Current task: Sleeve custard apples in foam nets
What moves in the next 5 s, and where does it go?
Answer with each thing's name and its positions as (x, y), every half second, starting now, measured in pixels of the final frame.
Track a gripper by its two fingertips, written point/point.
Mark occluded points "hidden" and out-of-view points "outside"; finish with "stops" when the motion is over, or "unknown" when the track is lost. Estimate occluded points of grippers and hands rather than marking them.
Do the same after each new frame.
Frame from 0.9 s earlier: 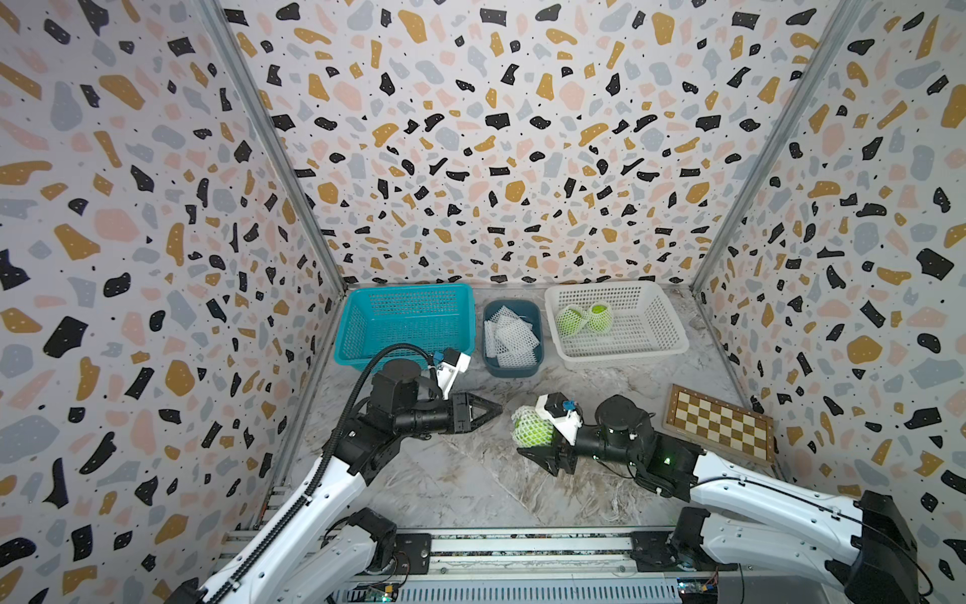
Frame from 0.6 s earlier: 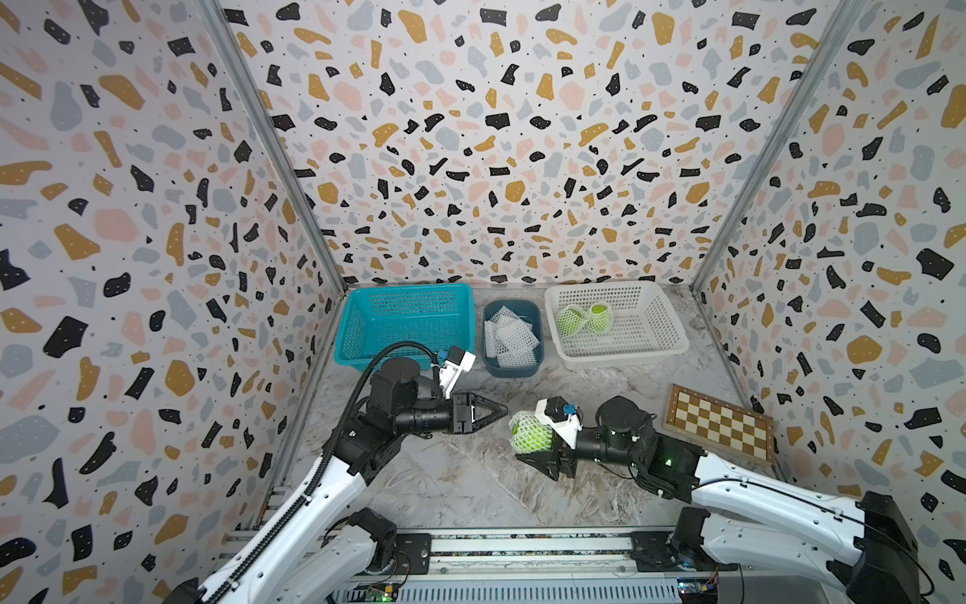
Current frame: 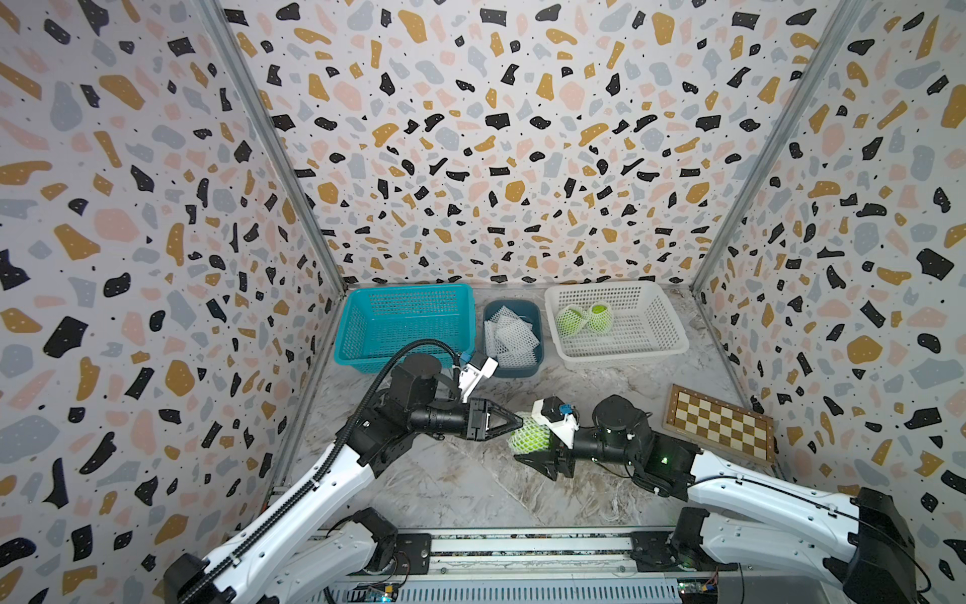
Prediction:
green custard apple in foam net: (530, 436) (528, 436) (530, 432) (547, 387) (568, 331) (579, 316) (573, 325) (572, 334) stops
robot's left gripper: (515, 423)/(522, 423) (521, 423)/(521, 423) (514, 422)/(515, 422) (479, 408)/(500, 406) (469, 415)/(494, 411) (469, 424)/(493, 418) stops
robot's right gripper: (515, 457)/(524, 423) (514, 457)/(523, 424) (516, 454)/(525, 420) (521, 442)/(532, 411) (552, 342)/(572, 331) (570, 321)/(592, 320) (565, 338)/(587, 336) (563, 346)/(584, 344) (559, 347)/(584, 345) (563, 331)/(591, 329) (572, 323)/(603, 321)

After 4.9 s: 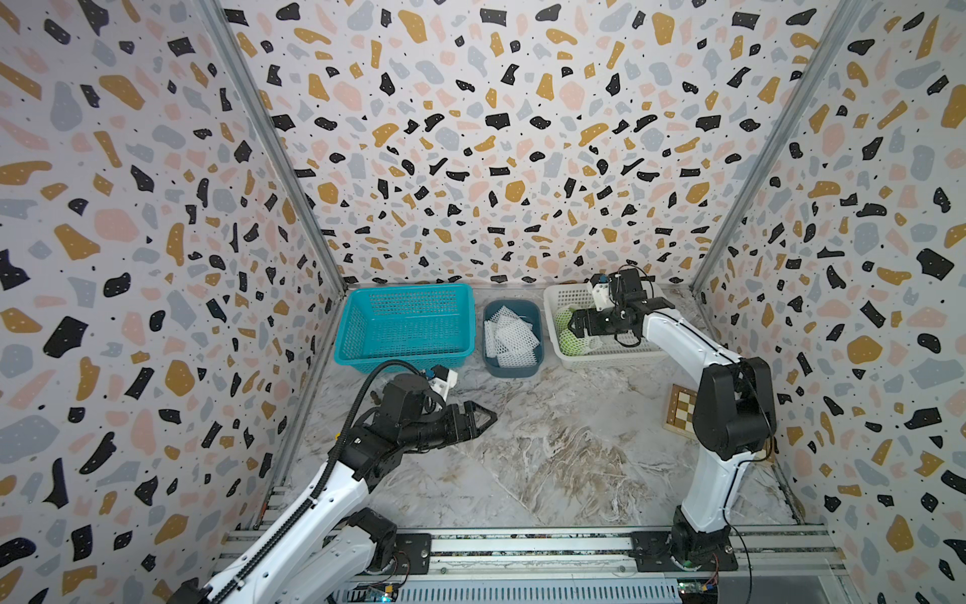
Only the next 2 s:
robot's left gripper: (470, 425)/(495, 417) (447, 408)/(481, 397) (362, 370)/(404, 359) (367, 384)/(405, 377) (372, 377)/(411, 372)
robot's right gripper: (568, 326)/(599, 323) (590, 326)/(625, 326) (629, 360)/(668, 366) (639, 376)/(678, 381) (636, 371)/(675, 374)

